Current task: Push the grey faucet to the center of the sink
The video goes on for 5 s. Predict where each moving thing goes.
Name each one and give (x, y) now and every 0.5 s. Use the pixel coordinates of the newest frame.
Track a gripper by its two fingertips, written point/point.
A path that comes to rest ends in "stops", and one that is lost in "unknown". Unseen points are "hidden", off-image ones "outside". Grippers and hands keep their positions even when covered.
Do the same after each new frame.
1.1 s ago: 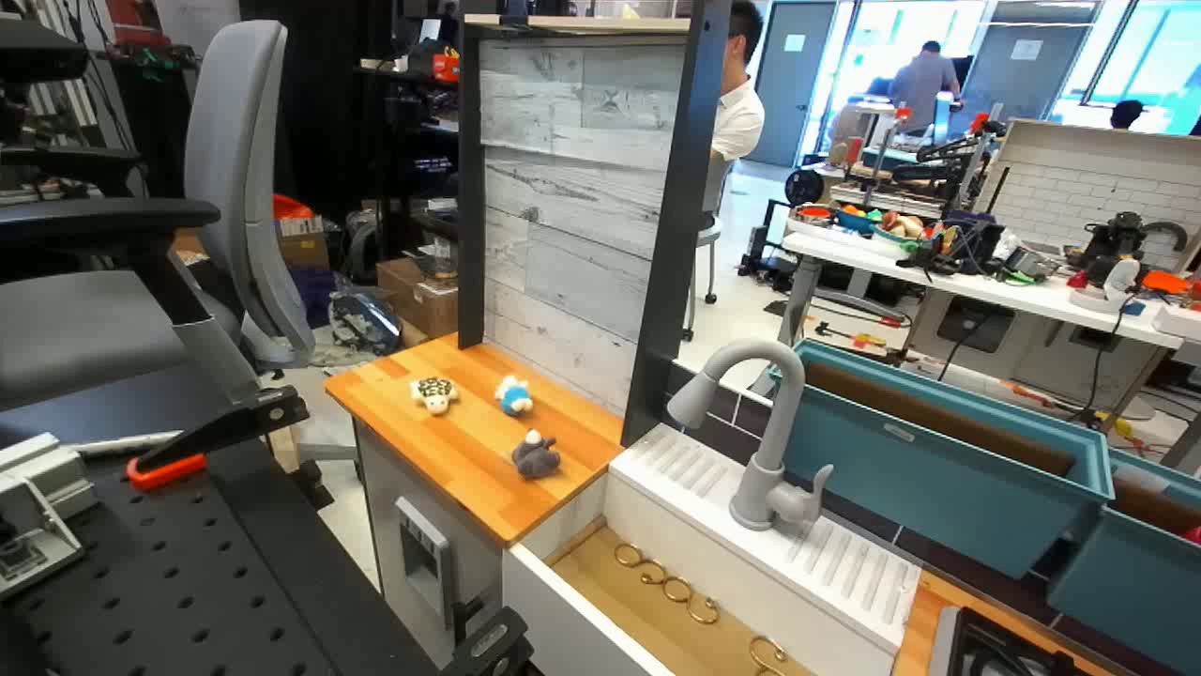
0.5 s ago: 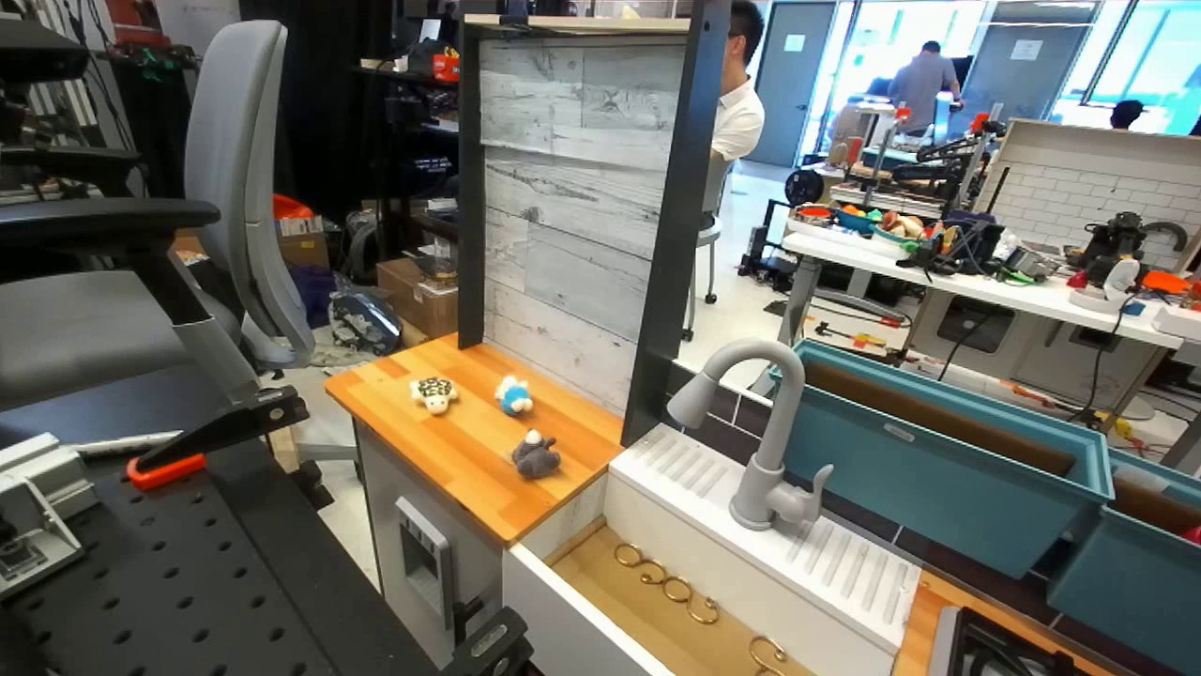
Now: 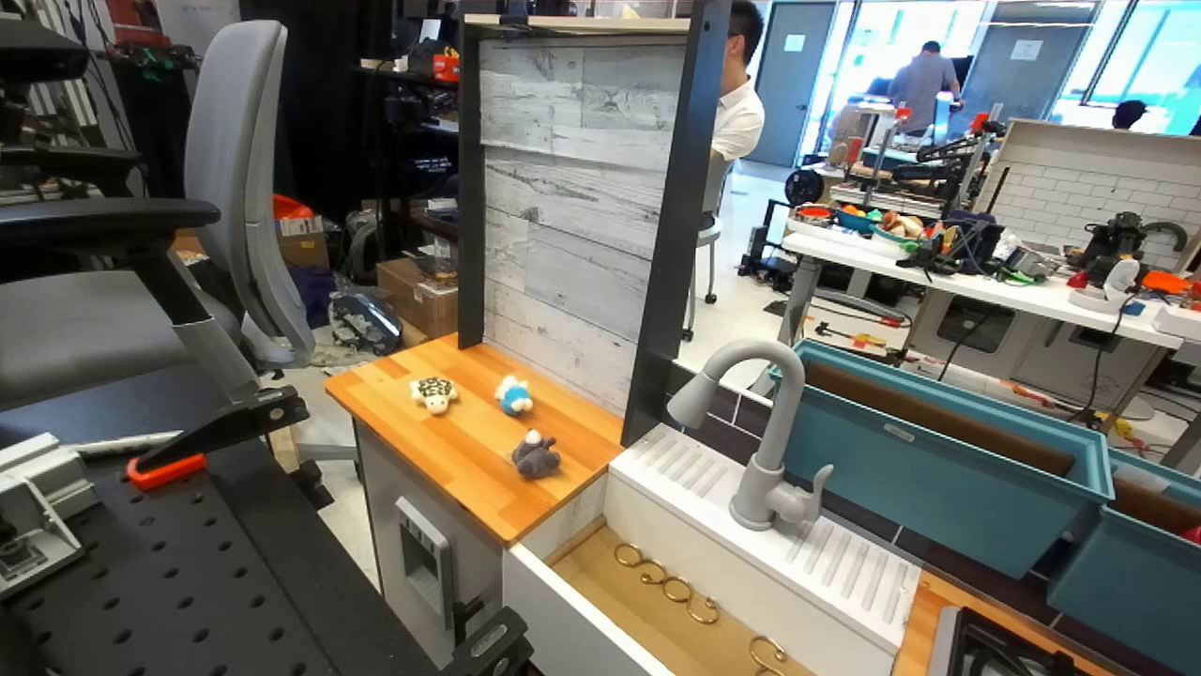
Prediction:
gripper: outside (522, 7)/(292, 37) (692, 321)/(505, 295) (733, 441)/(583, 403) (676, 455)/(577, 410) (677, 420)/(613, 367) (719, 419)/(669, 365) (714, 442)/(678, 386) (723, 462)/(687, 403) (734, 491)/(693, 429) (773, 513)/(717, 450)

